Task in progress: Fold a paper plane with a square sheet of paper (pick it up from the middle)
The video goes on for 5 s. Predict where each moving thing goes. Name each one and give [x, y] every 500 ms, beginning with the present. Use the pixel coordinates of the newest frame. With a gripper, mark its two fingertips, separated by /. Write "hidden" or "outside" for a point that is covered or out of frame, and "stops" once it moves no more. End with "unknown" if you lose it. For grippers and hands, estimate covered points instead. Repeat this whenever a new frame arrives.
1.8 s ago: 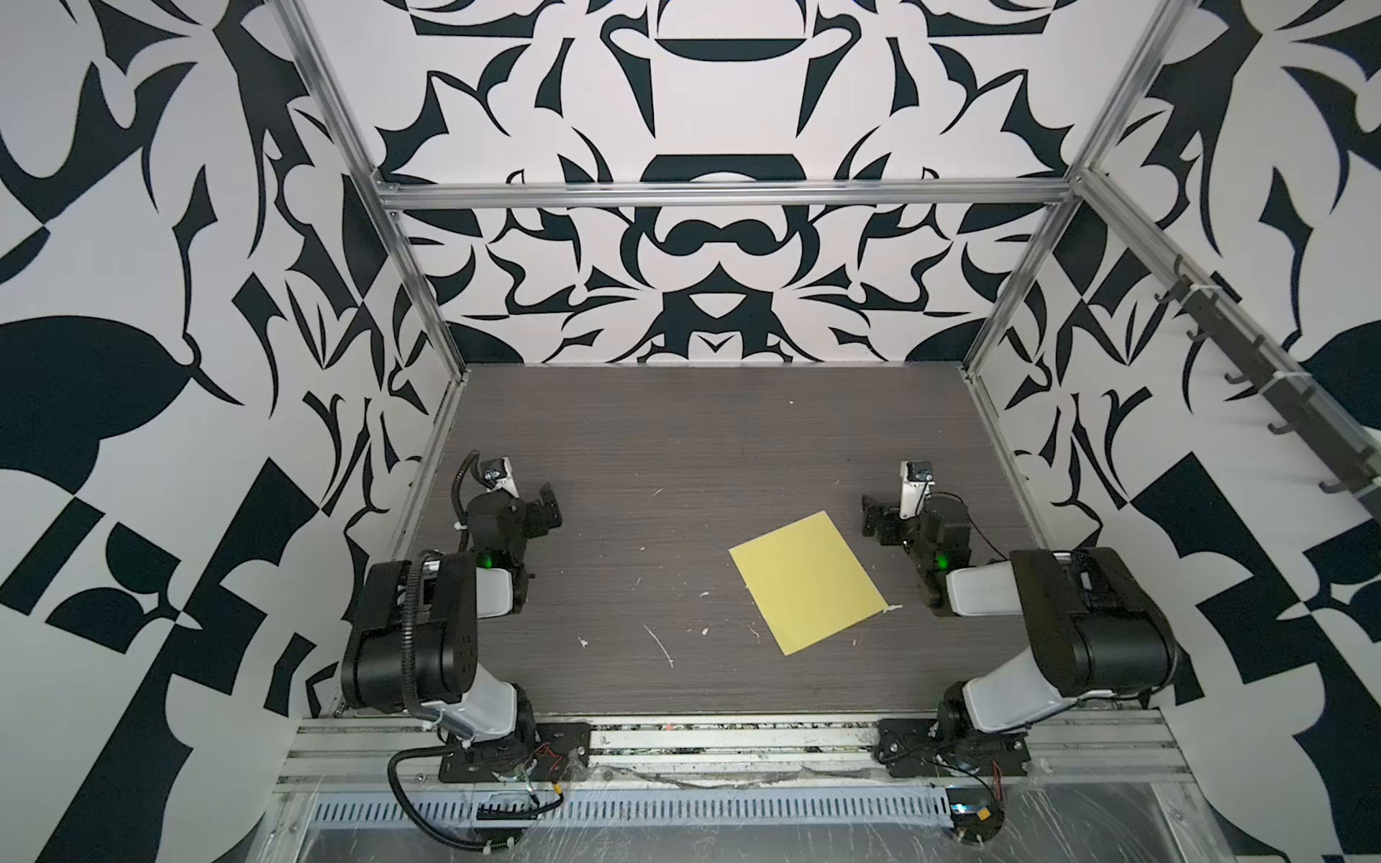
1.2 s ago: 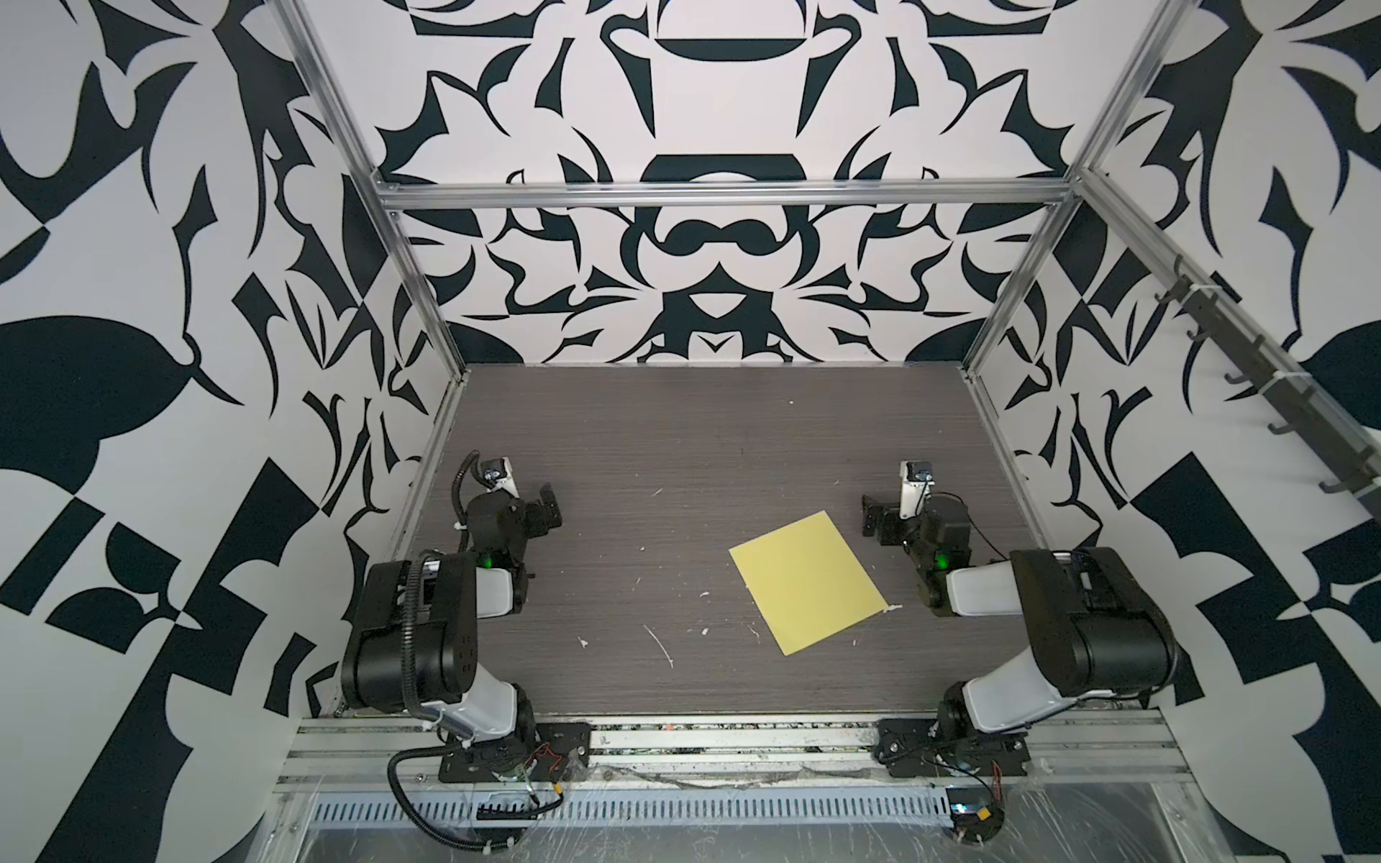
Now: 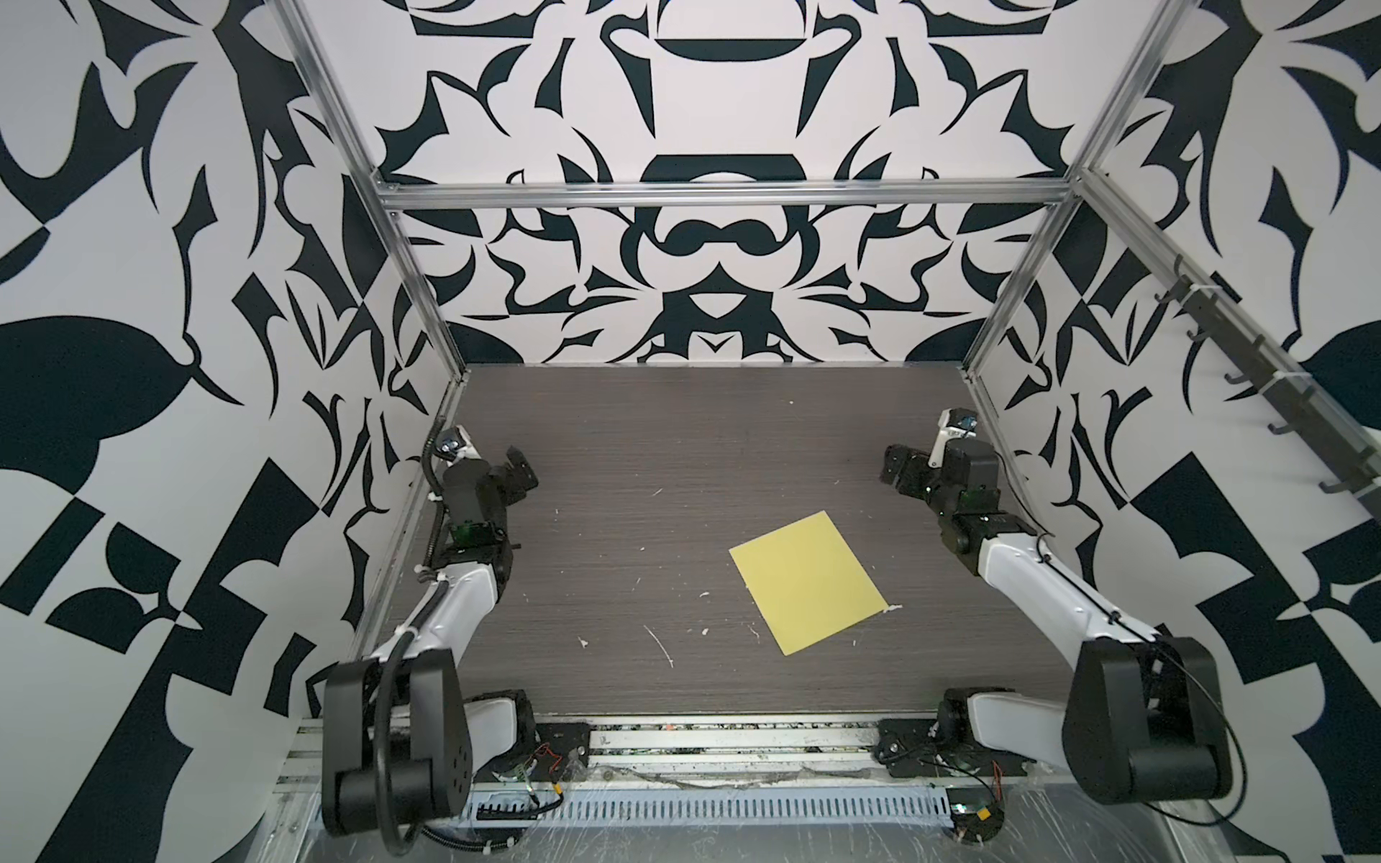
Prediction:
yellow square paper sheet: [807, 583] [807, 583] [807, 583] [794, 574] [719, 535] [699, 529] stops
robot's left gripper: [460, 474]/[513, 449] [483, 480]/[527, 448] [501, 489]/[541, 456] [508, 491]/[546, 458] [531, 502]/[567, 469] [592, 503]/[631, 473] [655, 518]/[707, 508] [667, 524]/[715, 518] stops
robot's right gripper: [889, 450]/[941, 464] [805, 532]/[843, 545] [782, 582]/[819, 598] [765, 582]/[801, 598] [690, 540]/[720, 556] [700, 501]/[737, 517] [797, 492]/[844, 506] [796, 503]/[843, 514] stops

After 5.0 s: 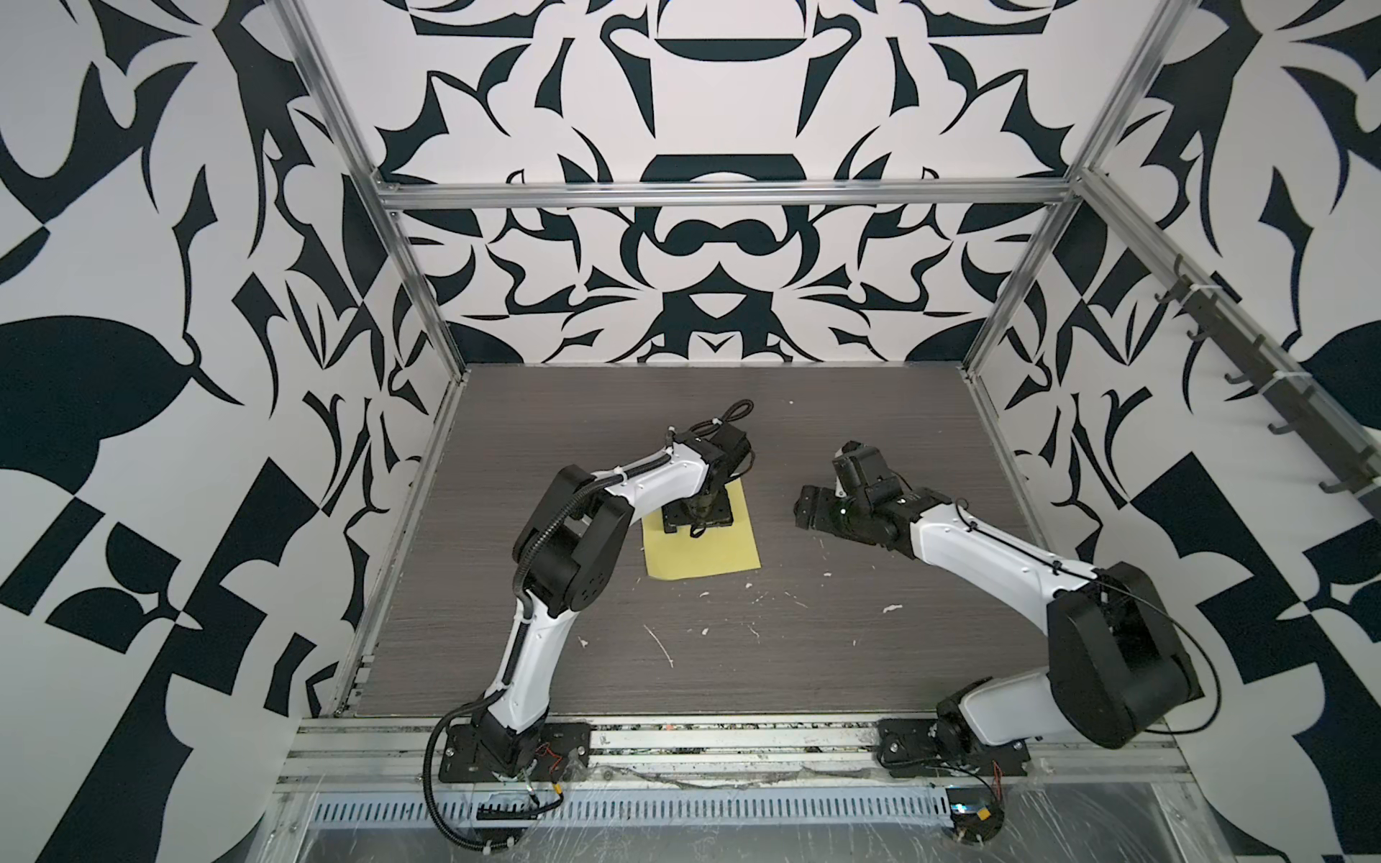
robot's left gripper: [676, 528]/[713, 523] [676, 527]/[708, 523] [695, 506]/[711, 502] [714, 522]/[728, 514] [694, 532]/[707, 525] [690, 535]/[705, 528] [671, 538]/[701, 525] [681, 531]/[710, 522] [675, 538]/[696, 533] stops
robot's right gripper: [796, 509]/[840, 520] [795, 511]/[839, 522] [794, 510]/[837, 521] [777, 506]/[808, 515] [737, 519]/[756, 524] [719, 535]/[729, 537] [719, 537]/[727, 539] [718, 536]/[727, 539] [724, 512]/[736, 516] stops

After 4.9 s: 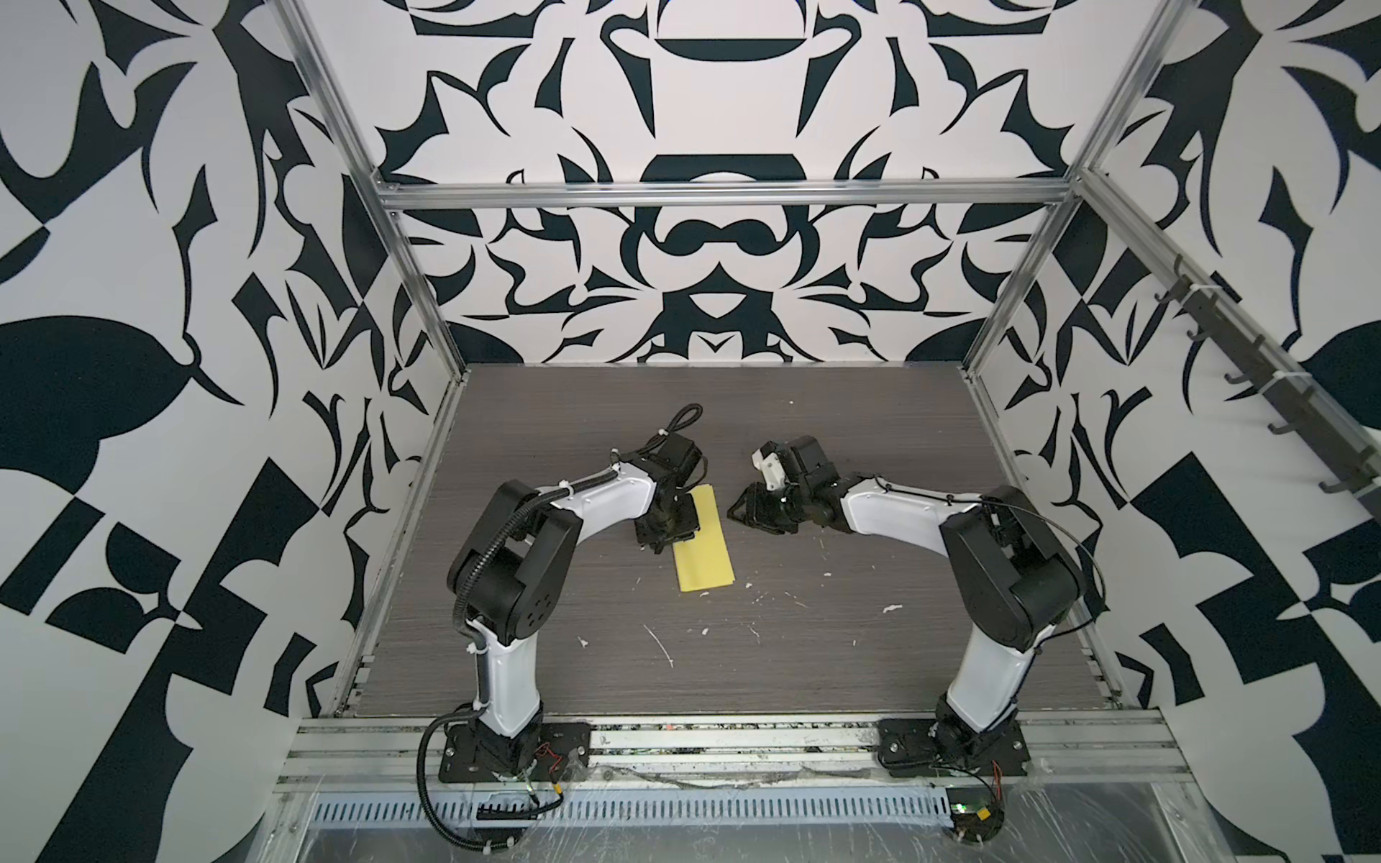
robot's left gripper: [670, 540]/[685, 536] [670, 540]/[685, 537] [670, 540]/[684, 537] [670, 540]/[684, 537] [670, 540]/[684, 537] [666, 540]/[685, 536] [693, 512]/[696, 511] [679, 541]/[679, 541] [658, 537]/[658, 537] [684, 546]/[684, 546] [667, 566]/[667, 566]
robot's right gripper: [727, 515]/[740, 519] [728, 520]/[741, 524] [728, 520]/[740, 524] [719, 535]/[723, 536] stops

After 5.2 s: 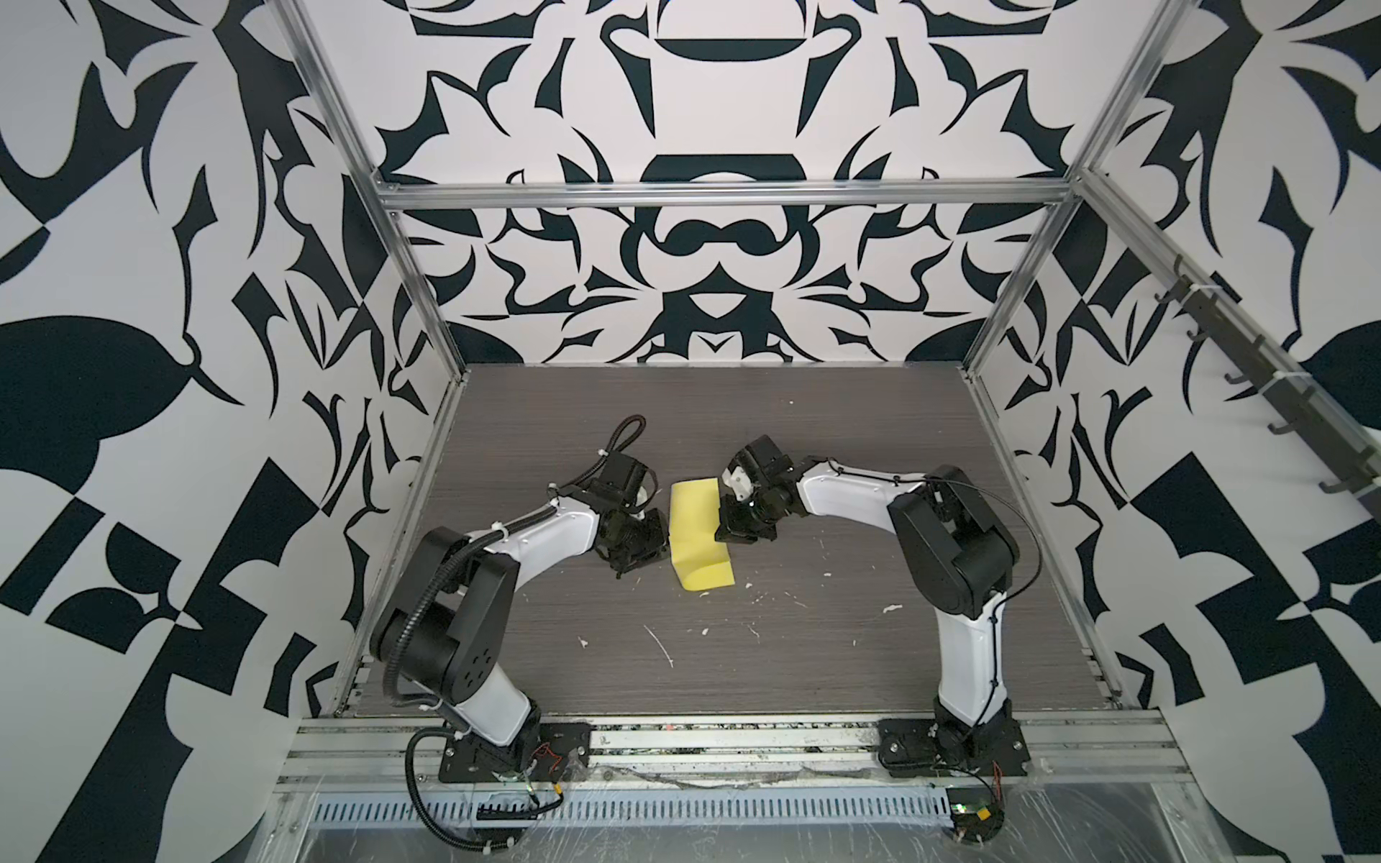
robot's left gripper: [668, 555]/[668, 555] [677, 550]/[677, 550] [678, 540]/[678, 540] [681, 568]/[681, 568] [668, 577]/[668, 577] [683, 582]/[683, 582] [670, 587]/[670, 587] [682, 520]/[682, 520] [669, 526]/[669, 526] [652, 521]/[652, 521] [665, 511]/[665, 511]

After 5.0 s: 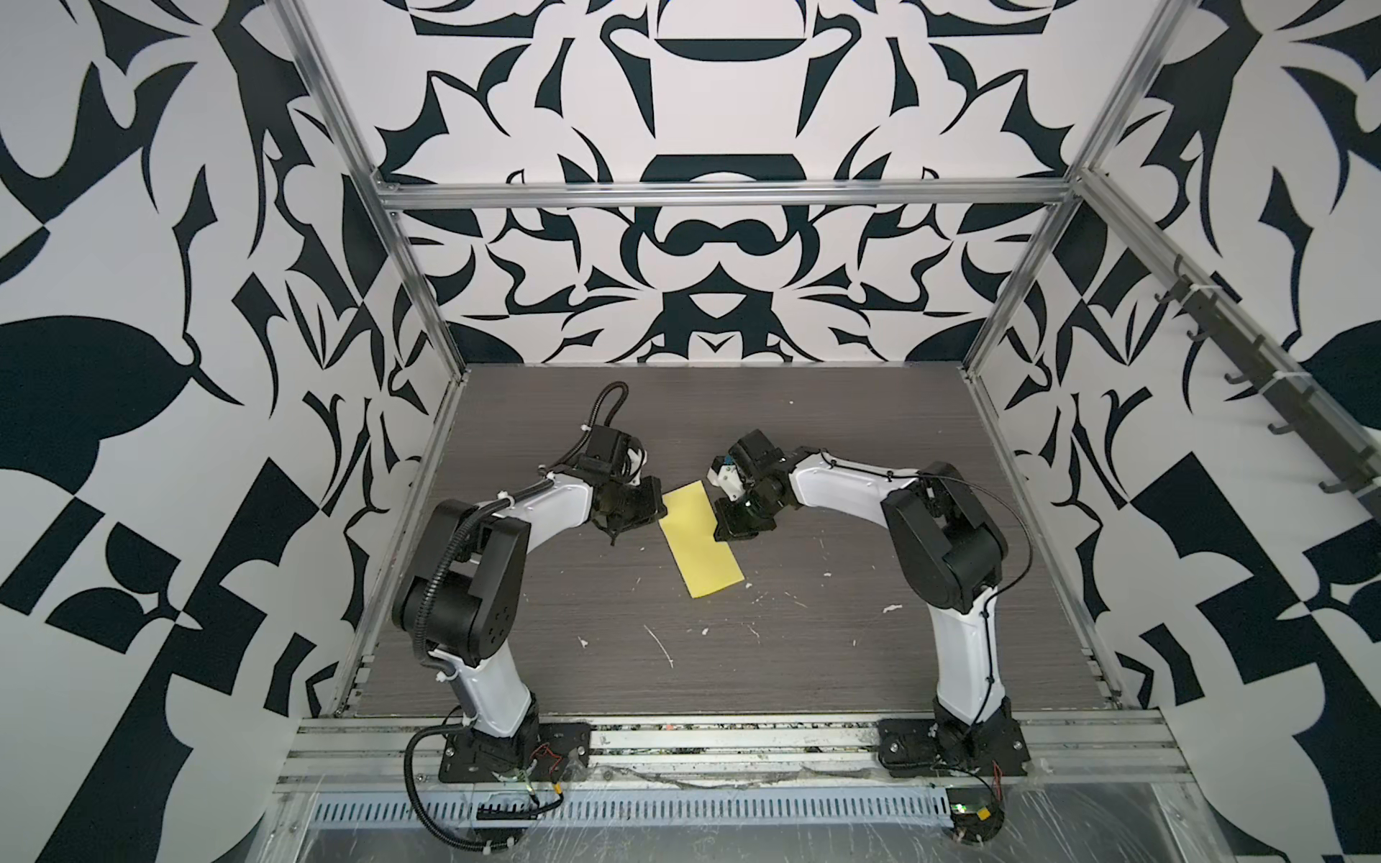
robot's left gripper: [665, 511]/[665, 511] [661, 514]/[661, 514] [642, 504]/[642, 504] [662, 508]/[662, 508] [650, 506]/[650, 506] [674, 513]/[674, 513] [667, 535]/[667, 535] [661, 530]/[661, 530] [676, 532]/[676, 532] [640, 530]/[640, 530] [677, 511]/[677, 511]
robot's right gripper: [720, 539]/[720, 539] [720, 539]/[720, 539] [720, 539]/[720, 539] [720, 539]/[720, 539] [721, 540]/[721, 540] [721, 540]/[721, 540] [721, 540]/[721, 540] [721, 540]/[721, 540] [721, 540]/[721, 540] [722, 524]/[722, 524] [722, 508]/[722, 508]

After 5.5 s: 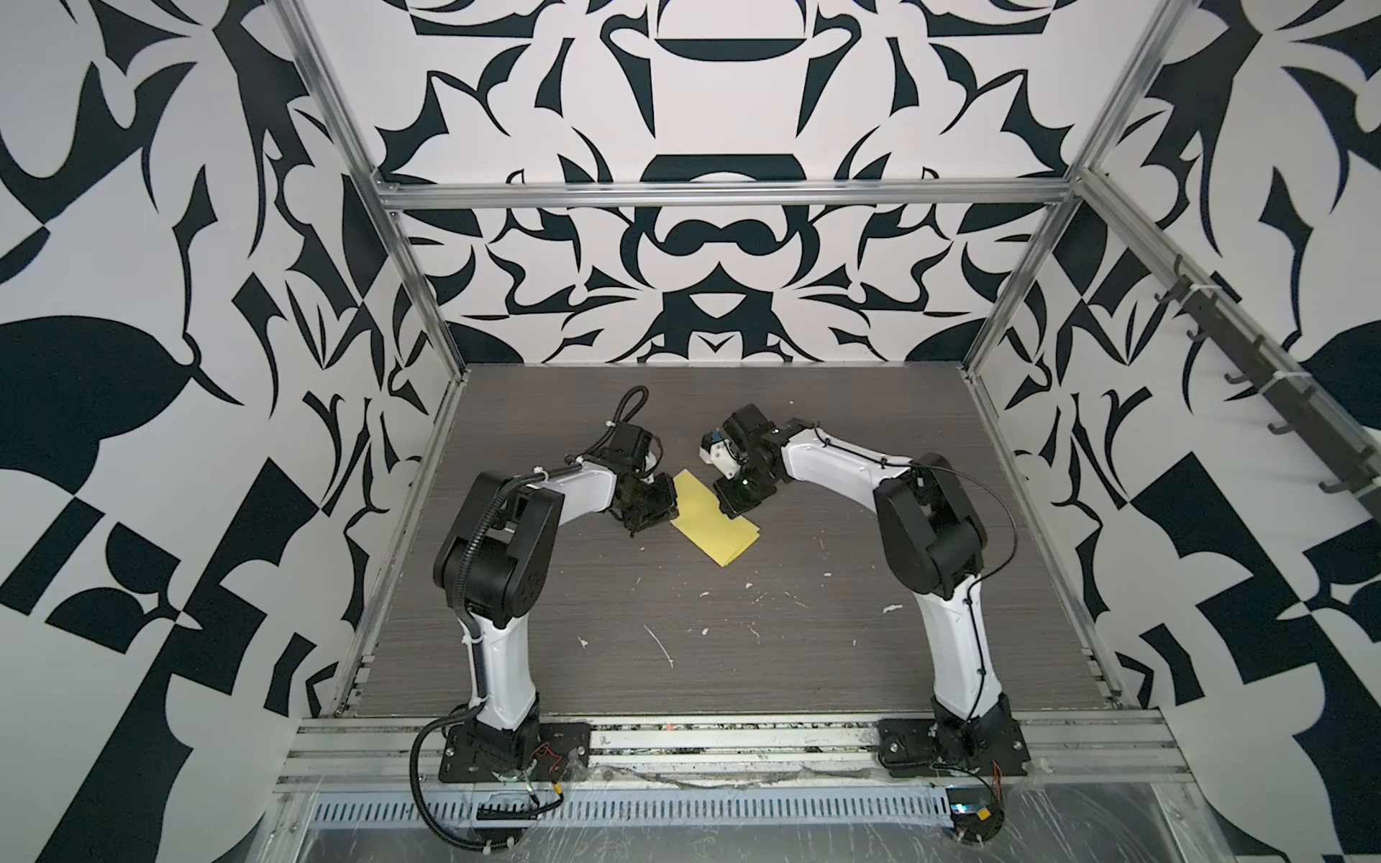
robot's right gripper: [723, 509]/[723, 509] [694, 542]/[694, 542] [690, 540]/[690, 540] [690, 538]/[690, 538] [705, 554]/[705, 554] [718, 562]/[718, 562] [693, 542]/[693, 542] [694, 542]/[694, 542] stops

